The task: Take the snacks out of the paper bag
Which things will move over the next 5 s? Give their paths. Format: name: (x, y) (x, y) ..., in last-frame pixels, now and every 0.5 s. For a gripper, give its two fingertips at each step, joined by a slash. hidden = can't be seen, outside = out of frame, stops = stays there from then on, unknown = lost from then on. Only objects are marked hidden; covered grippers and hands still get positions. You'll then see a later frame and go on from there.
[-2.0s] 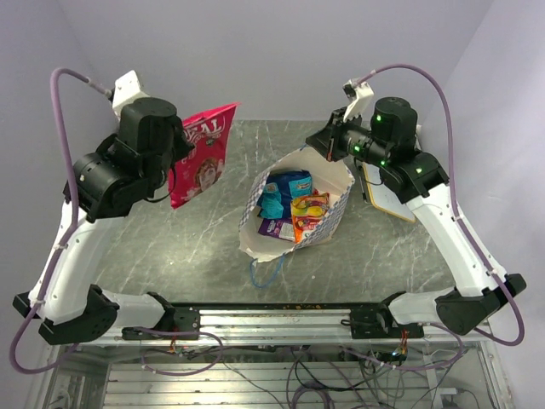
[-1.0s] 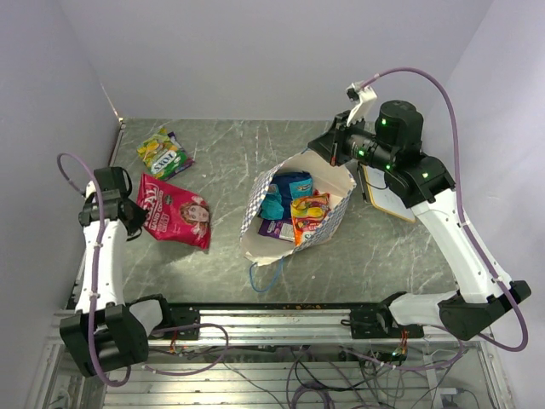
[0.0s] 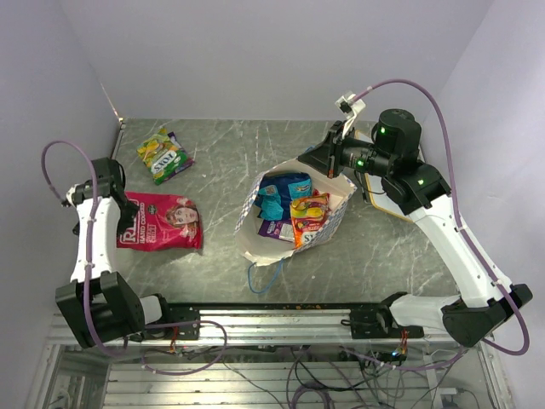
checkered paper bag: (295, 210) (295, 210) (295, 212) (294, 208) (291, 216) (289, 222) (289, 226) (289, 223) (291, 220) (293, 220) (294, 223)
robot's left gripper: (113, 250)/(128, 225) (140, 215)/(159, 191) (139, 237)/(157, 215) (151, 223)/(170, 202) (181, 199)/(198, 180) (188, 214)/(201, 206) (179, 218)/(192, 213) (192, 195)/(208, 188) (257, 222)/(276, 221) (281, 235)/(304, 234) (292, 240)/(309, 240)
robot's right gripper: (299, 157)/(299, 157) (298, 157)/(298, 157) (298, 157)/(298, 157) (295, 158)/(295, 158) (290, 166)/(290, 166) (271, 202)/(271, 202) (276, 182)/(276, 182) (278, 170)/(278, 170) (287, 157)/(287, 157) (293, 158)/(293, 158) (294, 159)/(294, 159)

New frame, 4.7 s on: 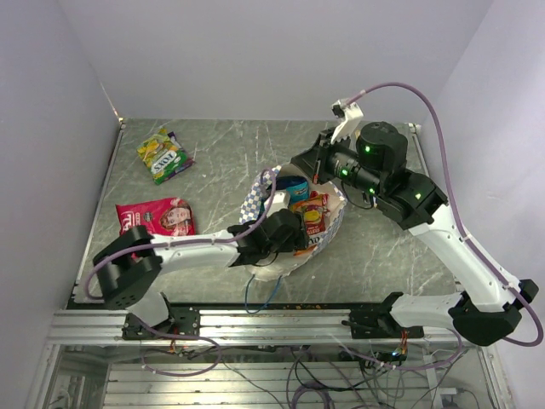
checkered paper bag: (292, 221) (296, 226) (299, 231) (303, 230) (322, 231) (313, 230) stops
orange Fox's candy bag: (310, 224) (307, 222) (302, 215) (297, 206) (245, 151) (203, 145) (184, 147) (167, 147) (163, 148) (165, 154) (167, 168)
blue snack bag: (284, 200) (284, 206) (284, 219) hidden (320, 216) (305, 216) stops
purple snack bag with white label: hidden (290, 244) (295, 247) (302, 245) (314, 248) (301, 251) stops
small red snack packet: hidden hidden hidden (322, 209) (337, 226) hidden hidden (329, 235) stops
robot's left gripper: (285, 239)/(308, 238) (304, 232)/(305, 232) (299, 222)/(299, 222) (298, 216)/(298, 216) (249, 165)/(249, 165) (205, 149)/(205, 149) (174, 144)/(174, 144) (164, 148)/(164, 148) (159, 154)/(159, 154) (152, 176)/(162, 165) (140, 165)/(155, 149)
robot's right gripper: (293, 158)/(293, 158) (299, 159)/(299, 159) (301, 161)/(301, 161) (312, 141)/(312, 141) (331, 138)/(331, 138) (306, 133)/(306, 133) (303, 136)/(303, 136) (315, 133)/(315, 133) (324, 128)/(324, 128) (321, 129)/(321, 129) (321, 135)/(321, 135)

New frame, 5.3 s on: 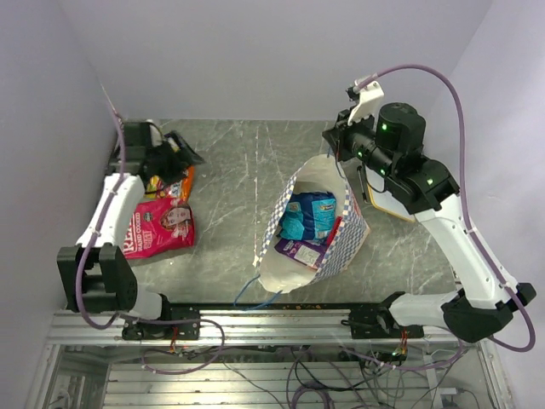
checkered paper bag: (313, 226) (315, 213) (306, 204) (293, 206) (291, 210) (293, 212) (295, 213) (295, 215) (296, 217) (296, 215) (296, 211)
blue snack bag: (307, 216) (310, 205) (296, 191) (277, 189) (279, 191) (284, 191) (288, 191) (289, 192) hidden hidden (294, 198)
purple snack bag with white label: (301, 251) (304, 240) (303, 219) (295, 213) (293, 220) (294, 221) (296, 222) (298, 225) (300, 227) (298, 226) (292, 225)
small red snack packet: (333, 230) (333, 228) hidden (310, 198) (312, 204) hidden hidden (318, 198) stops
robot's left gripper: (187, 176)/(204, 162) (213, 193)/(231, 181) (198, 212)/(216, 198) (202, 223)/(216, 211) (211, 222)/(224, 211) (268, 232)/(286, 231) (285, 227)/(292, 228) (283, 214)/(297, 218) (273, 206)/(293, 211) (262, 204)/(282, 209) (275, 204)/(276, 204)
robot's right gripper: (325, 131)/(325, 131) (330, 115)/(330, 115) (282, 127)/(282, 127) (269, 170)/(269, 170) (268, 177)/(268, 177) (274, 164)/(274, 164) (278, 160)/(278, 160) (290, 154)/(290, 154) stops

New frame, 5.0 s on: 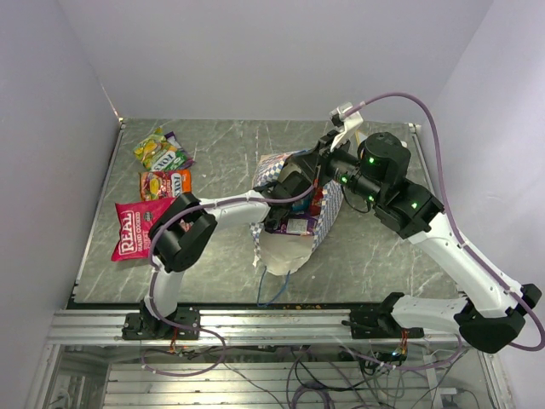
checkered paper bag: (295, 211) (296, 210) (290, 207) (291, 199) (294, 197) (297, 190) (301, 188) stops
blue snack bag: (294, 198) (291, 201) (279, 209) (275, 202) (277, 203) (273, 185) (232, 166) (188, 169) (163, 188) (157, 208) (162, 222)
purple snack bag with white label: (292, 225) (288, 228) (273, 229) (270, 215) (275, 217) (279, 211) (278, 201) hidden hidden hidden hidden
blue M&M's packet: hidden hidden hidden hidden (281, 184) hidden (291, 180) hidden hidden hidden hidden
robot's left gripper: (275, 204)/(277, 204) (278, 205)/(278, 205) (277, 200)/(277, 200) (278, 197)/(278, 197) (271, 194)/(271, 194) (272, 165)/(272, 165) (227, 137)/(227, 137) (158, 151)/(158, 151) (145, 176)/(145, 176) (143, 197)/(143, 197) (154, 225)/(154, 225)
robot's right gripper: (293, 157)/(293, 157) (293, 152)/(293, 152) (294, 136)/(294, 136) (298, 131)/(298, 131) (317, 124)/(317, 124) (323, 122)/(323, 122) (326, 120)/(326, 120) (325, 124)/(325, 124) (321, 125)/(321, 125) (316, 126)/(316, 126) (315, 130)/(315, 130)

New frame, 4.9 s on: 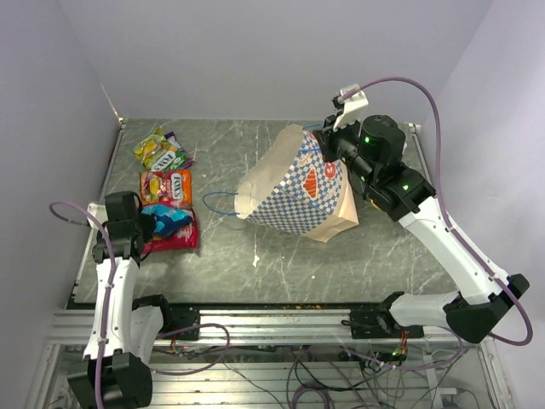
checkered paper bag: (302, 187) (301, 188) (301, 189) (298, 190) (289, 203) (286, 214) (286, 216) (287, 216) (290, 224) (291, 227) (290, 228)
purple snack bag with white label: hidden (284, 196) (283, 197) (281, 200) (276, 214) (275, 227) (276, 229) (277, 229) (283, 237) stops
blue M&M's packet: hidden hidden hidden hidden hidden (274, 201) (276, 201) (277, 201) (274, 209) (276, 213) (271, 213)
robot's left gripper: (153, 221)/(153, 221) (162, 244)/(162, 244) (171, 234)/(171, 231) (152, 228)/(161, 207) (165, 194)/(181, 176) (201, 202)/(220, 192) (211, 230)/(230, 222) (234, 236)/(252, 231) (269, 254)/(277, 253) (277, 252)/(288, 252) (287, 253)/(298, 257)
robot's right gripper: (315, 130)/(315, 130) (315, 133)/(315, 133) (316, 134)/(316, 134) (313, 136)/(313, 136) (286, 175)/(286, 175) (298, 187)/(298, 187) (306, 189)/(306, 189) (305, 192)/(305, 192) (316, 194)/(316, 194) stops

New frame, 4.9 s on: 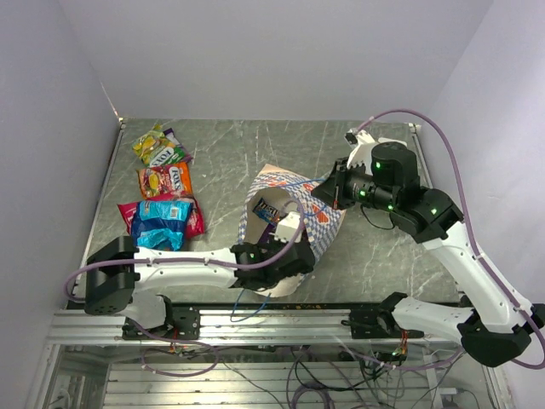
checkered paper bag: (290, 228) (290, 228) (292, 227) (293, 225) (293, 225) (294, 227) (294, 226) (295, 224) (294, 221) (295, 211) (297, 198)
purple snack bag with white label: (284, 239) (284, 239) (290, 234) (295, 233) (296, 233) (291, 239) (286, 239) (281, 234) (261, 188) (221, 132) (159, 126)
blue M&M's packet: (271, 213) (272, 213) (271, 212) (272, 210) (272, 209) hidden (281, 219) (279, 220) stops
small red snack packet: hidden (303, 231) (307, 224) (311, 220) (312, 219) (308, 225) stops
robot's left gripper: (285, 252)/(296, 256) (270, 257)/(289, 266) (262, 238)/(286, 250) (269, 239)/(292, 248) (280, 239)/(284, 240) (276, 240)/(276, 240) (271, 240)/(271, 240) (268, 236)/(268, 236) (247, 192)/(247, 192) (210, 129)/(210, 129) (164, 123)/(164, 123)
robot's right gripper: (313, 191)/(313, 191) (311, 185)/(311, 185) (312, 183)/(312, 183) (314, 181)/(314, 181) (315, 180)/(315, 180) (316, 175)/(316, 175) (318, 172)/(318, 172) (320, 169)/(320, 169) (318, 164)/(318, 164) (320, 153)/(320, 153) (312, 140)/(312, 140)

